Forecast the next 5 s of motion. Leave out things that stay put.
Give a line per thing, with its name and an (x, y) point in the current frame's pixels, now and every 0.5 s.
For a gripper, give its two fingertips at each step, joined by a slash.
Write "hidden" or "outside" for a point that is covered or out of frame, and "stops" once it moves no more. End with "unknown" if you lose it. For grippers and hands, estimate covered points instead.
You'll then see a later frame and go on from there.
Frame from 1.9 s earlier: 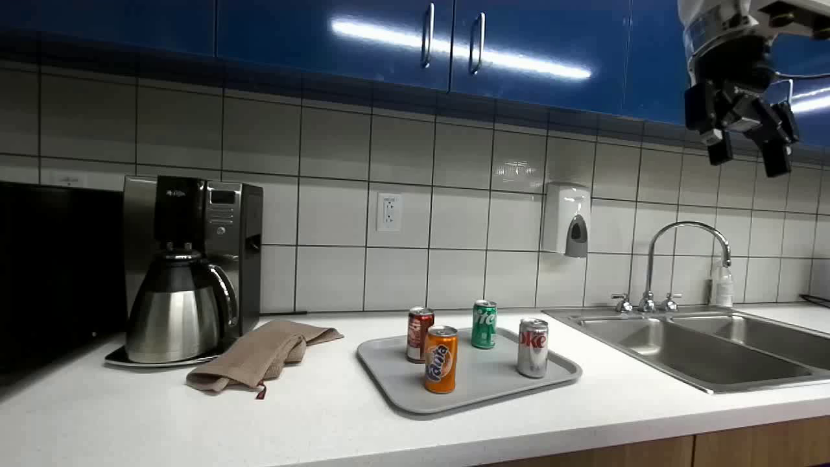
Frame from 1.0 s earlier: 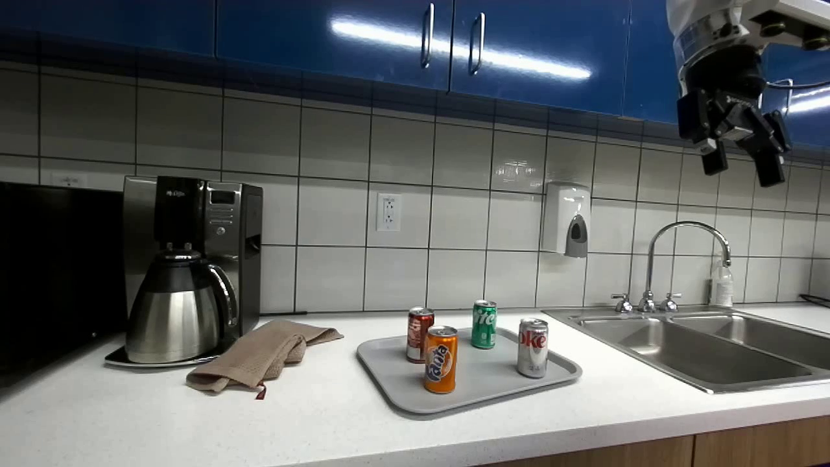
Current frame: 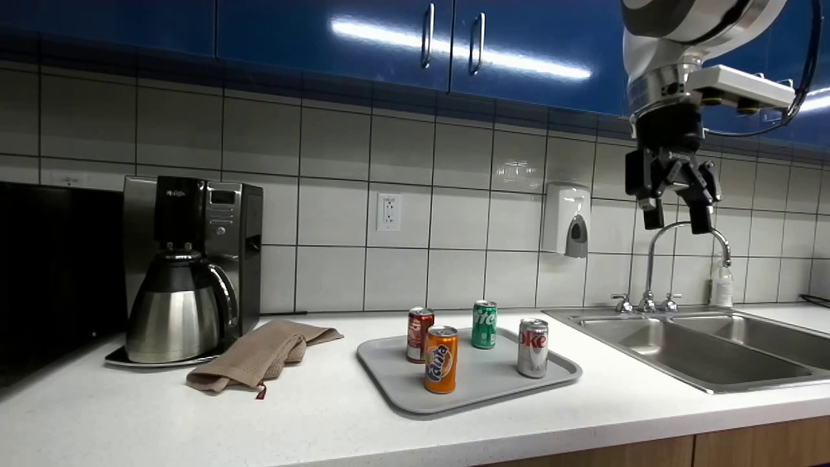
gripper: (697, 234)/(657, 230) (661, 264)/(623, 263) (627, 287)/(591, 288) (605, 297)/(571, 300) (592, 305)/(559, 308) (578, 312)/(546, 316) (565, 318)/(534, 323) (555, 322)/(524, 326) (552, 327)/(522, 333) (551, 335)/(521, 341) (545, 343)/(524, 348)

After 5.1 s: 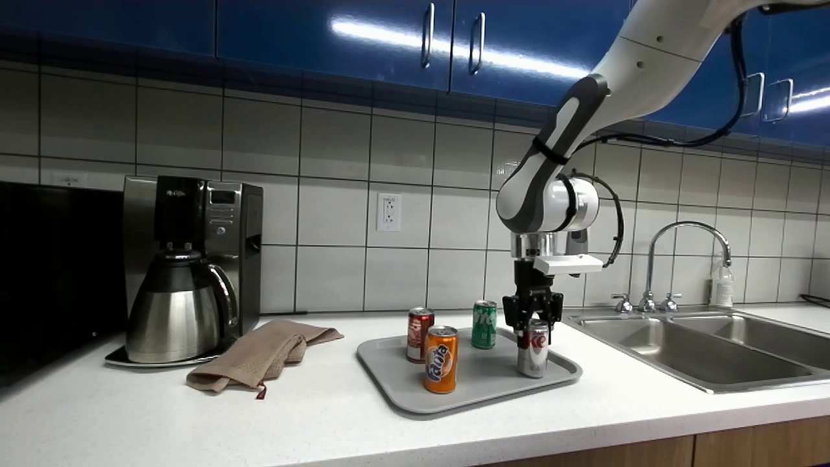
silver Diet Coke can: (533, 348) (535, 342) (558, 315) (601, 310) (632, 317) (635, 332) (637, 341) (646, 346) (651, 349) stops
gripper: (544, 344)/(525, 348) (545, 337)/(525, 342) (569, 313)/(548, 316) (615, 307)/(592, 309) (647, 313)/(624, 314) (649, 329)/(627, 331) (651, 338)/(628, 340) (662, 341)/(639, 343) (666, 346)/(642, 347) (668, 347)/(641, 349) (671, 322)/(637, 324)

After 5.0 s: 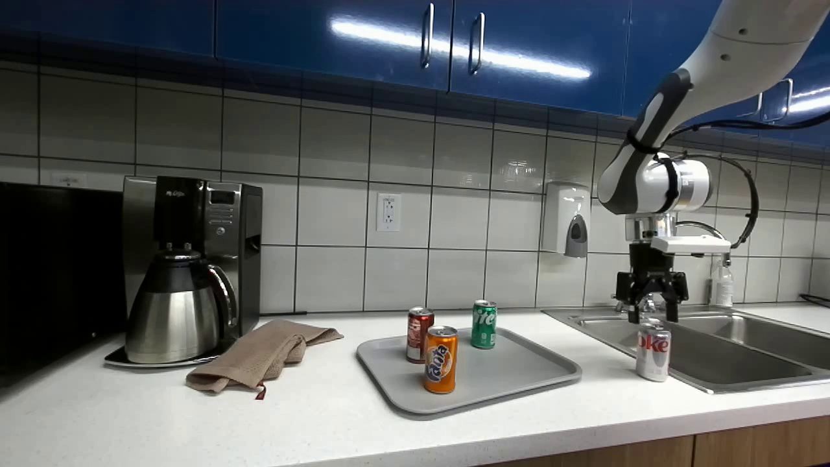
gripper: (671, 322)/(637, 324) (669, 293)/(637, 295) (667, 289)/(635, 291) (661, 290)/(629, 293) (618, 290)/(589, 294) (584, 298)/(556, 303) (556, 300)/(526, 306) (524, 301)/(493, 308) (495, 302)/(461, 309) (474, 304)/(439, 311) (467, 313)/(432, 321)

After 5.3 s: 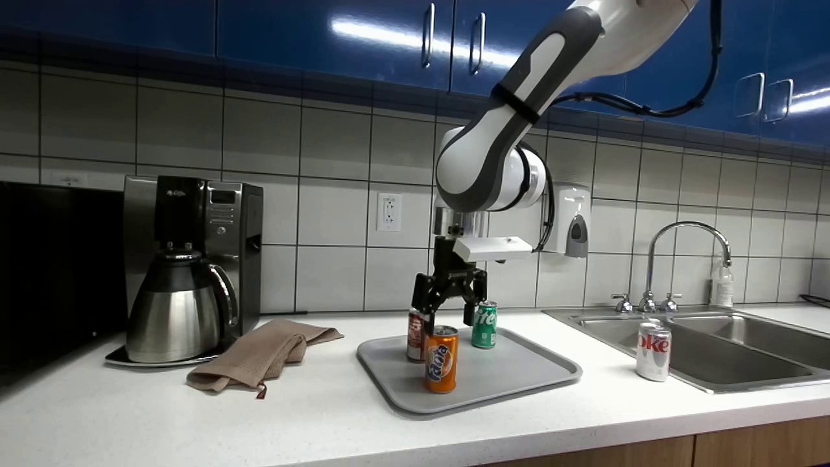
orange Fanta can: (441, 359) (441, 359) (441, 359) (441, 359) (441, 359) (441, 359) (444, 354) (455, 328) (474, 309) (494, 292) (523, 286)
gripper: (465, 324)/(431, 333) (461, 338)/(426, 349) (462, 345)/(428, 357) (460, 346)/(426, 359) (456, 347)/(423, 360) (449, 352)/(427, 361) (452, 347)/(430, 356) (464, 321)/(442, 328) (478, 299)/(456, 302) (500, 286)/(479, 288) (532, 284)/(511, 287)

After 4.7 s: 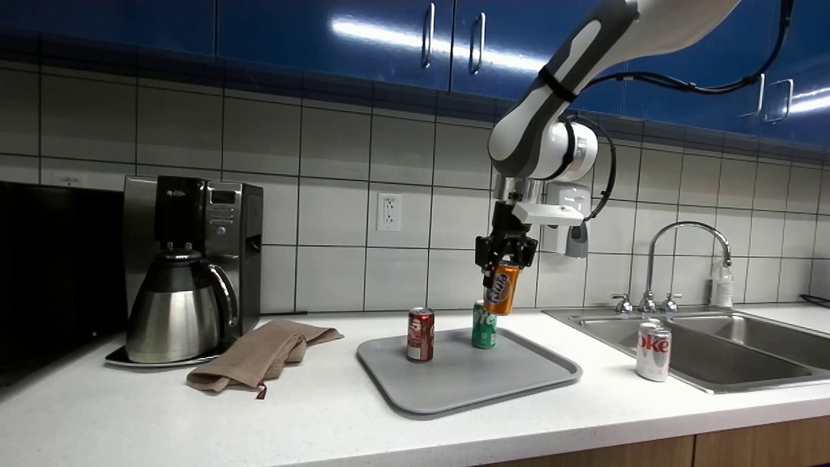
orange Fanta can: (501, 287) (535, 285) (562, 288) (582, 295) (593, 309) (603, 317) (606, 323) (605, 326) (603, 328) stops
gripper: (509, 285)/(489, 287) (543, 284)/(523, 287) (570, 286)/(549, 290) (590, 293)/(569, 297) (602, 305)/(581, 309) (613, 315)/(591, 319) (618, 322)/(595, 326) (616, 324)/(594, 328) (613, 326)/(591, 330) stops

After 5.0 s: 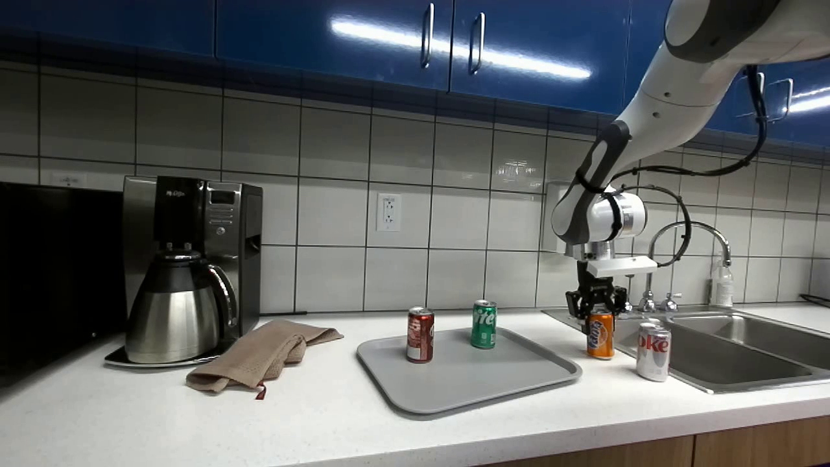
gripper: (609, 331)/(588, 334) (613, 325)/(582, 330) (609, 314)/(579, 320) (593, 295)/(564, 301) (563, 283)/(535, 287) (538, 282)/(511, 285) (507, 276)/(481, 279) (476, 280)/(449, 284) (449, 286)/(422, 289) (447, 289)/(419, 292) (447, 294)/(419, 298)

